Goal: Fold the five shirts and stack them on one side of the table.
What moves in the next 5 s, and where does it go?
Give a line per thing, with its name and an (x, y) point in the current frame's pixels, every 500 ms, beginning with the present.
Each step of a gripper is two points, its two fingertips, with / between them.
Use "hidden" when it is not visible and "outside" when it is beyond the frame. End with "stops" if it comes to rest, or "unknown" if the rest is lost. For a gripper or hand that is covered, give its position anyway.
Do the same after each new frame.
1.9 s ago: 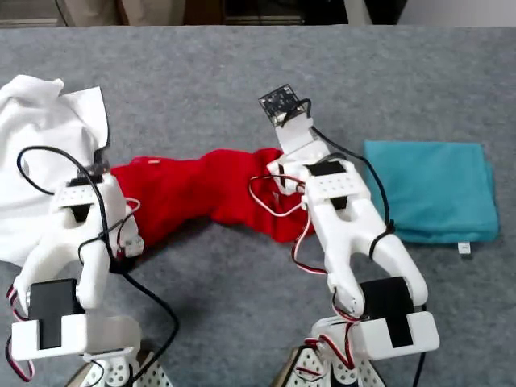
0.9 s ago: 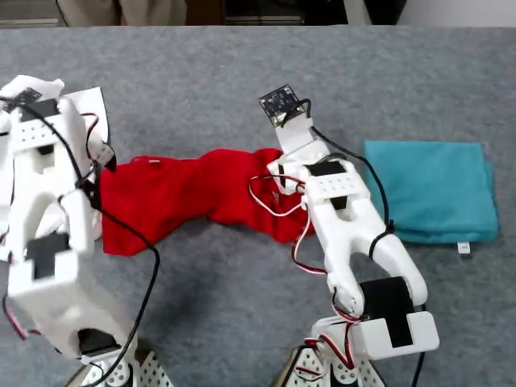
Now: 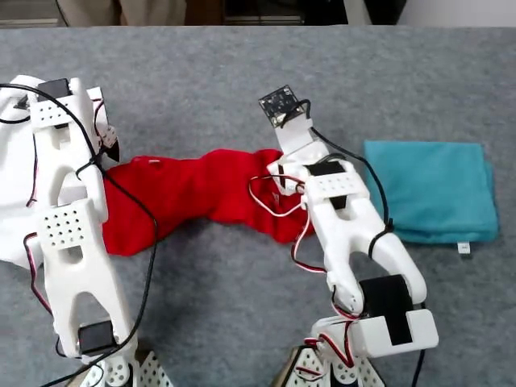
red T-shirt: (208, 194) (208, 194) (208, 194) (208, 194) (206, 190) (193, 176) (203, 163) (213, 210) (225, 239) stops
left gripper: (119, 164)/(100, 189) (110, 182)/(105, 186) (119, 172)/(100, 189) (119, 176)/(109, 183) (100, 157)/(95, 160) (83, 110)/(78, 113) (97, 84)/(91, 87) (76, 187)/(71, 190) (81, 245)/(76, 248) (91, 269)/(85, 272) (91, 269)/(86, 272)
right gripper: (305, 202)/(311, 198) (305, 202)/(311, 198) (305, 202)/(311, 198) (305, 202)/(311, 198) (305, 202)/(311, 198) (305, 200)/(311, 197) (313, 168)/(319, 164) (327, 200)/(338, 191) (326, 239)/(351, 211) (323, 264)/(351, 243) (319, 272)/(341, 255)

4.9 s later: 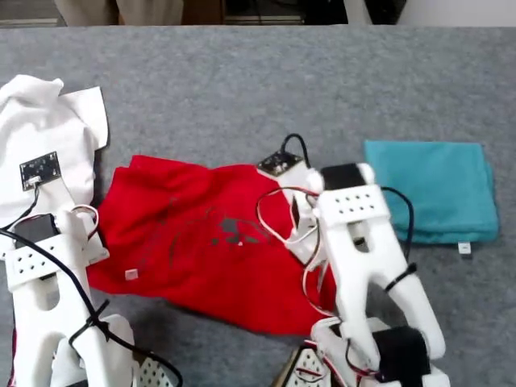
red T-shirt: (223, 242) (223, 242) (223, 242) (223, 239) (223, 232) (234, 200) (252, 154) (265, 170) (290, 190) (301, 176) (299, 193)
left gripper: (91, 269)/(85, 272) (92, 270)/(86, 273) (92, 271)/(87, 274) (90, 264)/(84, 267) (82, 245)/(76, 248) (72, 201)/(66, 204) (41, 139)/(35, 143) (5, 132)/(0, 135) (5, 157)/(0, 160) (24, 178)/(15, 179) (48, 191)/(38, 192)
right gripper: (318, 273)/(343, 254) (319, 270)/(336, 257) (320, 268)/(330, 260) (323, 253)/(330, 249) (331, 220)/(338, 216) (342, 156)/(350, 153) (392, 84)/(407, 75) (478, 86)/(492, 72) (514, 90)/(514, 78) (505, 59)/(514, 47) (489, 89)/(513, 77)

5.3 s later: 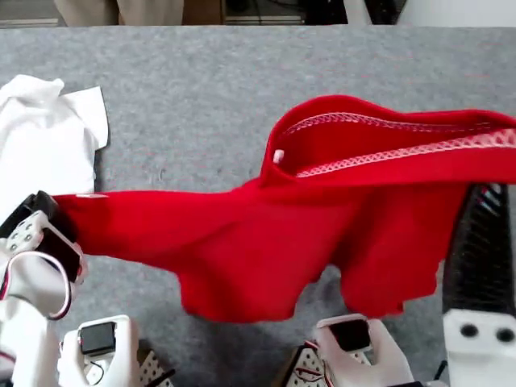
red T-shirt: (298, 214) (246, 199) (208, 171) (203, 147) (194, 112) (218, 140) (251, 185) (245, 207) (229, 224) (209, 202) (199, 177)
left gripper: (47, 193)/(37, 194) (57, 156)/(48, 158) (84, 97)/(78, 99) (81, 65)/(74, 67) (52, 30)/(45, 31) (29, 75)/(24, 77) (6, 142)/(4, 144) (11, 160)/(7, 161) (23, 166)/(15, 167) (17, 139)/(9, 140) (6, 116)/(1, 116)
right gripper: (490, 157)/(514, 145) (383, 62)/(402, 52) (296, 9)/(306, 5) (304, 6)/(314, 3) (353, 1)/(365, 1) (412, 26)/(428, 22) (473, 58)/(495, 49) (448, 90)/(469, 79) (401, 123)/(419, 109) (369, 92)/(385, 82) (358, 60)/(374, 52)

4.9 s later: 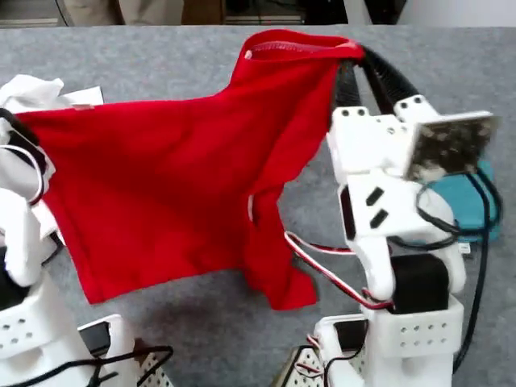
red T-shirt: (192, 177) (230, 177) (200, 226) (196, 234) (192, 243) (189, 250) stops
left gripper: (8, 112)/(1, 112) (0, 131)/(0, 133) (0, 160)/(0, 161) (35, 173)/(33, 175) (70, 187)/(66, 189) (98, 198)/(92, 200) (100, 201)/(94, 203) (103, 206)/(97, 208) stops
right gripper: (347, 55)/(360, 48) (405, 79)/(427, 65) (379, 125)/(399, 113) (350, 152)/(376, 142) (320, 180)/(353, 170) (296, 207)/(332, 199) (288, 224)/(317, 216) (278, 231)/(303, 222) (277, 229)/(294, 221) stops

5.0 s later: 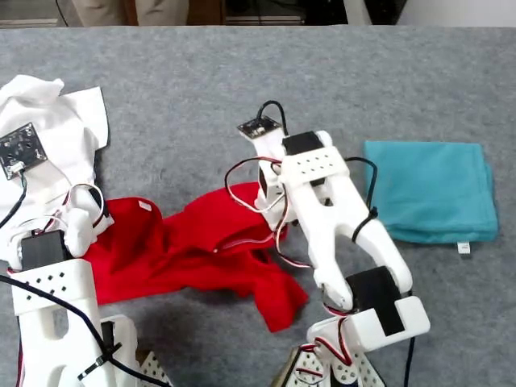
red T-shirt: (190, 251) (190, 251) (184, 246) (198, 217) (250, 219) (278, 231) (289, 211) (270, 191) (245, 173) (237, 155) (235, 150)
left gripper: (103, 206)/(97, 208) (103, 206)/(97, 208) (90, 182)/(83, 185) (23, 143)/(16, 144) (1, 178)/(0, 180) (0, 211)/(0, 213) (21, 224)/(14, 226) (40, 194)/(31, 195) (56, 153)/(48, 154) (70, 113)/(63, 113) (83, 89)/(77, 90)
right gripper: (278, 228)/(290, 223) (281, 231)/(287, 227) (285, 192)/(292, 188) (355, 121)/(366, 113) (487, 85)/(490, 74) (514, 90)/(514, 78) (491, 77)/(510, 61) (431, 46)/(449, 36) (362, 13)/(375, 10) (324, 0)/(334, 0) (317, 0)/(327, 0)

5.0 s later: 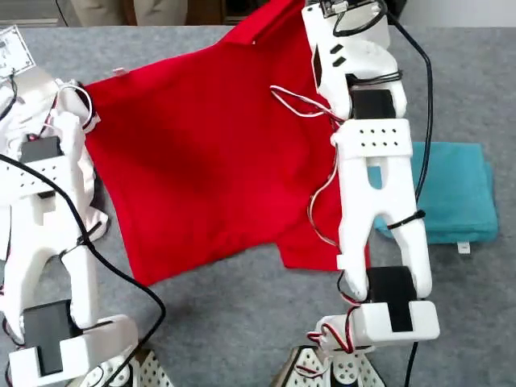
red T-shirt: (235, 150) (234, 185) (244, 202) (245, 210) (246, 214) (245, 219) (244, 221) (245, 222) (246, 222) (246, 221) (245, 216)
left gripper: (83, 89)/(77, 90) (109, 134)/(102, 135) (124, 202)/(118, 204) (133, 245)/(127, 247) (144, 265)/(132, 267) (149, 263)/(124, 264) (127, 230)/(93, 230) (137, 221)/(107, 220) (147, 212)/(121, 209) (152, 206)/(129, 203) (148, 206)/(129, 202)
right gripper: (317, 0)/(327, 0) (329, 66)/(337, 62) (357, 172)/(365, 168) (372, 245)/(379, 240) (377, 260)/(384, 255) (375, 261)/(392, 248) (373, 260)/(407, 230) (357, 229)/(388, 205) (341, 198)/(368, 180) (337, 173)/(361, 162) (351, 157)/(371, 153)

